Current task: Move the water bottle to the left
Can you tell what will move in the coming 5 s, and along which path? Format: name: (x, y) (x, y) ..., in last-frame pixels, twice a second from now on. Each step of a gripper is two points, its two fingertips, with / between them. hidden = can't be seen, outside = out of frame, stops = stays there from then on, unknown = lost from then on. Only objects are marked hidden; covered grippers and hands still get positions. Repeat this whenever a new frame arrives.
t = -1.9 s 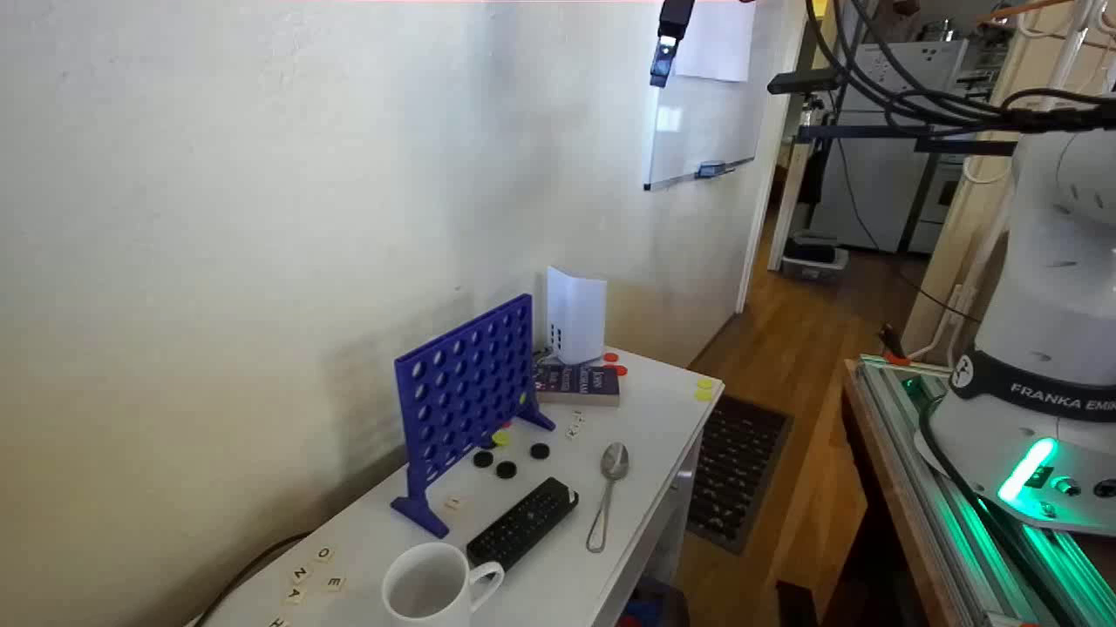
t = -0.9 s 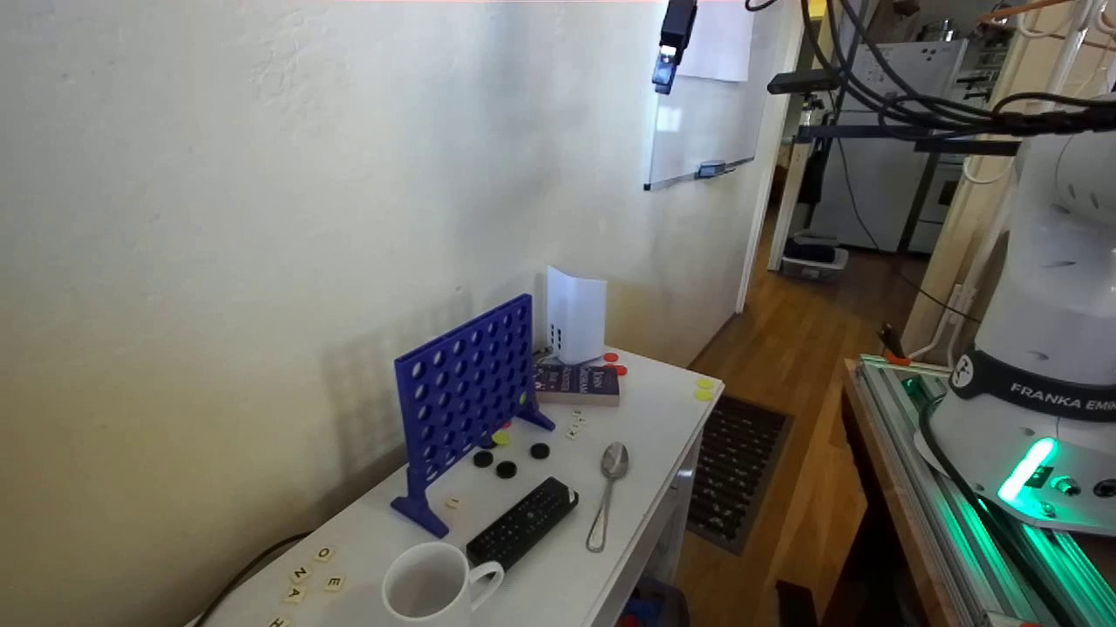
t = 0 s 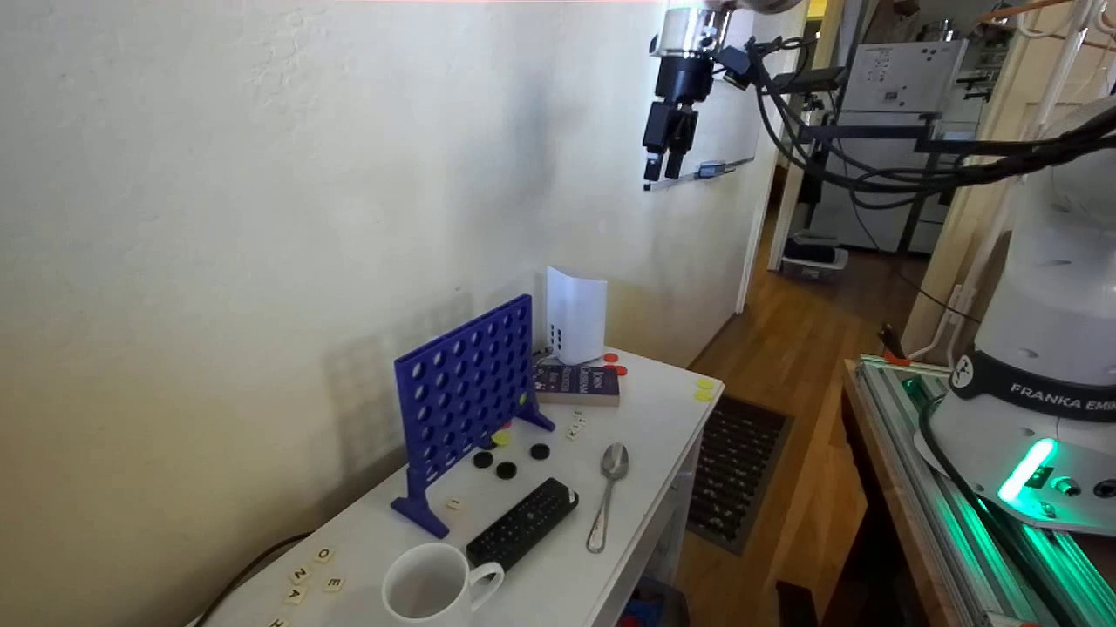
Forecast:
gripper: (671, 179)/(652, 181) (624, 184)/(585, 188) (584, 192)/(538, 200) (585, 191)/(540, 199) (539, 203)/(498, 215) (483, 243)/(442, 260) (466, 267)/(424, 284) (464, 290)/(423, 308) (465, 291)/(424, 309) (462, 318)/(418, 336) (461, 324)/(418, 340)

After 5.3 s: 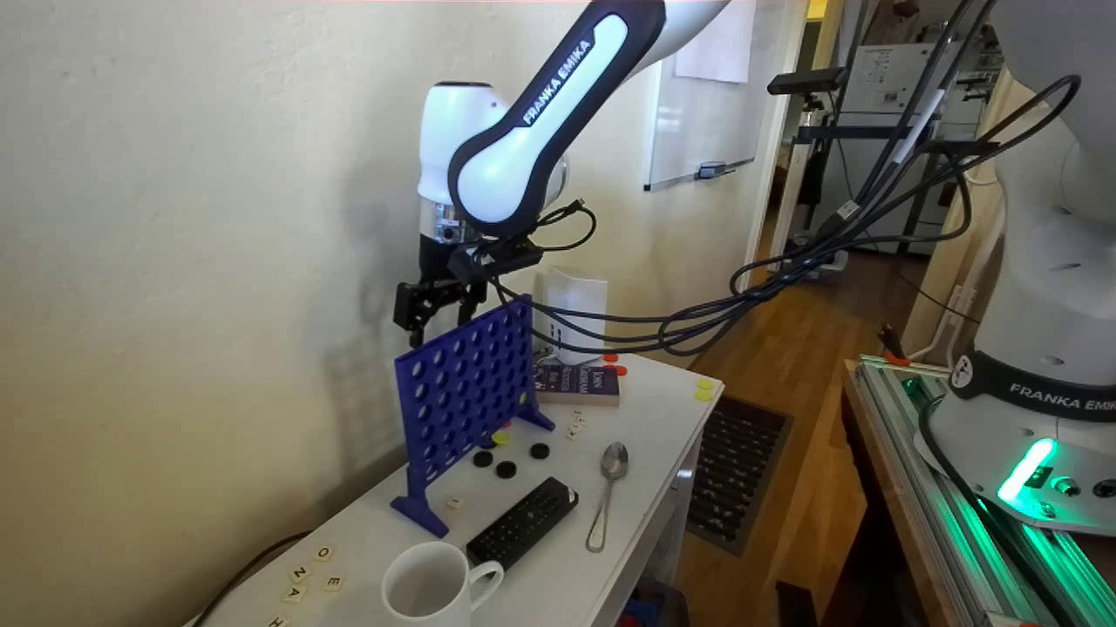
clear plastic water bottle: (445, 399) (445, 399) (445, 399) (444, 398) (435, 388) (404, 372) (380, 408) (349, 453) (310, 507) (245, 568) (186, 600)
gripper: (462, 330)/(418, 348) (452, 339)/(426, 351) (455, 331)/(419, 349) (447, 341)/(427, 351) (435, 335)/(421, 342) (404, 307)/(387, 314) (378, 333)/(362, 343) (348, 354)/(336, 368) (292, 422)/(285, 440) (219, 484)/(215, 507) (163, 516)/(159, 540)

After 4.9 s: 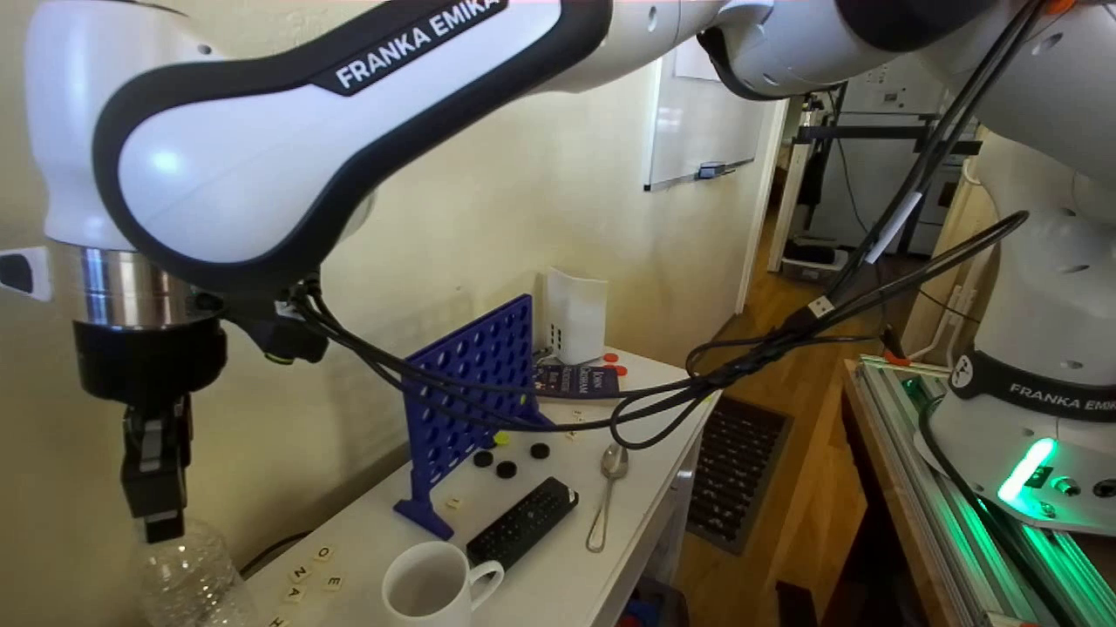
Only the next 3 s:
clear plastic water bottle: (195, 596) (168, 610) (159, 615) stops
gripper: (173, 509)/(170, 534) (143, 533)/(140, 558) (126, 546)/(123, 572) (119, 512)/(108, 574) (101, 250)/(34, 301) (241, 68)/(159, 78) (337, 73)/(240, 73)

